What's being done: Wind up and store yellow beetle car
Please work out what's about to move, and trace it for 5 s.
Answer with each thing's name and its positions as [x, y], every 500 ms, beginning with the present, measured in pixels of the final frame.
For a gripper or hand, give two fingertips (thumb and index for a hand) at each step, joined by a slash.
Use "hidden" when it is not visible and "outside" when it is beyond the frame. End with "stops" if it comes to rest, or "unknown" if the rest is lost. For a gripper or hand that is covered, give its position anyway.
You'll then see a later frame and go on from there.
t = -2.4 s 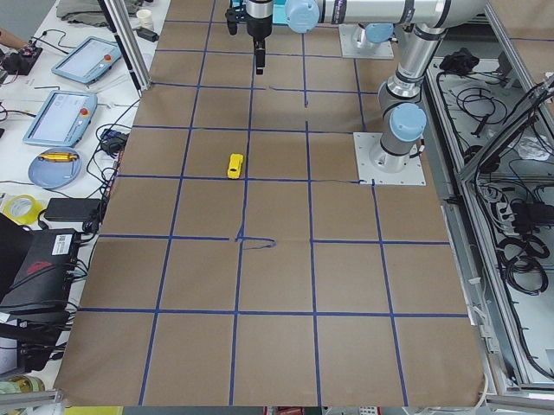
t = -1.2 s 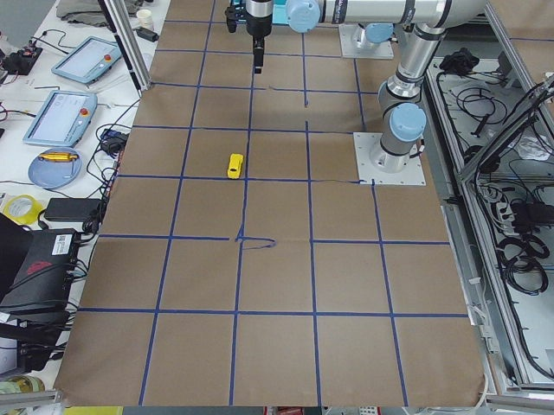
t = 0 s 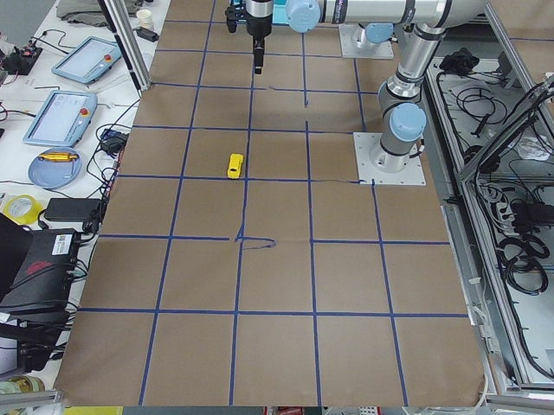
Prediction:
robot's left gripper: [258, 74]/[258, 57] [258, 74]/[258, 57] [255, 77]/[257, 60] [246, 103]/[257, 87] [240, 134]/[262, 123] [232, 149]/[255, 145] [232, 150]/[254, 147] [233, 156]/[255, 152] [224, 154]/[248, 155] [223, 158]/[246, 160] [225, 162]/[247, 162]

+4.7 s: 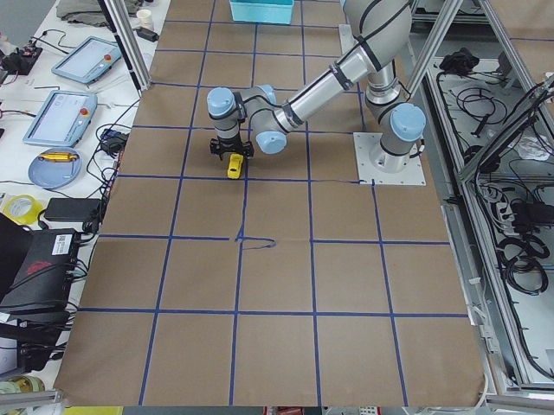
human hand: outside outside outside outside outside [17, 54]/[23, 53] [23, 52]/[28, 49] [21, 51]/[26, 48] [17, 50]/[24, 48] [23, 52]/[28, 48] [27, 31]/[33, 32]

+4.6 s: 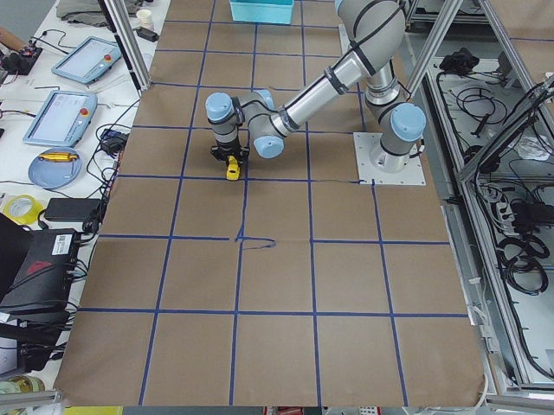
yellow beetle toy car: [233, 168] [233, 170] [233, 171] [233, 177] [234, 182] [234, 185] [235, 189] [236, 188] [238, 178] hidden hidden
human hand: [23, 52]/[29, 48] [28, 27]/[33, 29] [32, 4]/[38, 11] [36, 7]/[43, 15] [39, 10]/[47, 18] outside outside outside outside [17, 55]/[23, 54] [18, 55]/[24, 53]
robot's left gripper: [230, 165]/[240, 165] [229, 166]/[239, 167] [229, 168]/[239, 168] [230, 174]/[240, 175] [230, 180]/[241, 180] [231, 183]/[241, 183] [231, 186]/[242, 187] [232, 188]/[242, 188] [226, 187]/[244, 188] [222, 186]/[245, 187] [222, 186]/[245, 187]

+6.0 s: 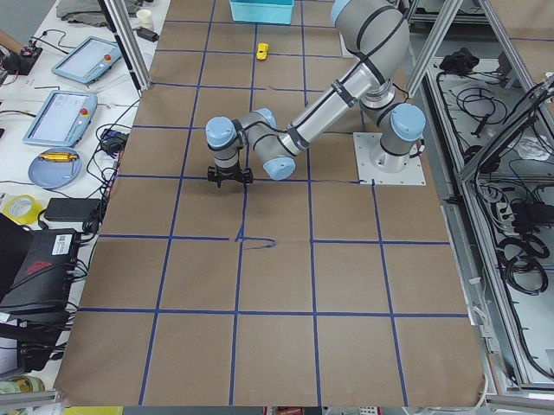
robot's left gripper: [221, 186]/[245, 187] [222, 170]/[244, 162] [221, 114]/[236, 101] [237, 73]/[246, 58] [256, 65]/[262, 48] [257, 66]/[262, 49] [254, 68]/[260, 51] stops
robot's right gripper: outside outside [270, 10]/outside [272, 30]/[256, 23] [267, 40]/[249, 36] [264, 47]/[247, 45] [264, 50]/[250, 48] [258, 49]/[257, 49] [250, 26]/[250, 26] [255, 19]/[255, 19] [266, 40]/[255, 39]

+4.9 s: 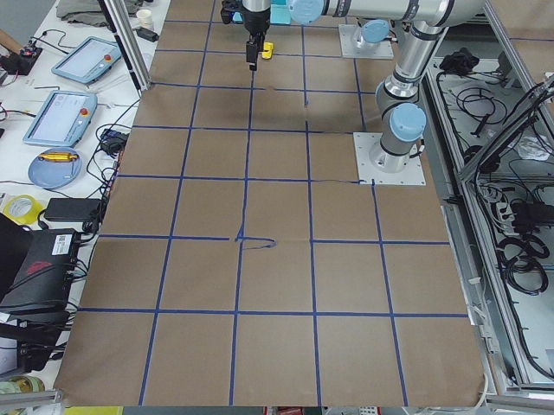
robot's right gripper: [262, 34]/[254, 33] [275, 48]/[258, 47] [277, 51]/[261, 49] [273, 53]/[265, 52] [261, 36]/[253, 34] outside outside outside [272, 1]/[264, 0] [273, 3]/[263, 2] outside

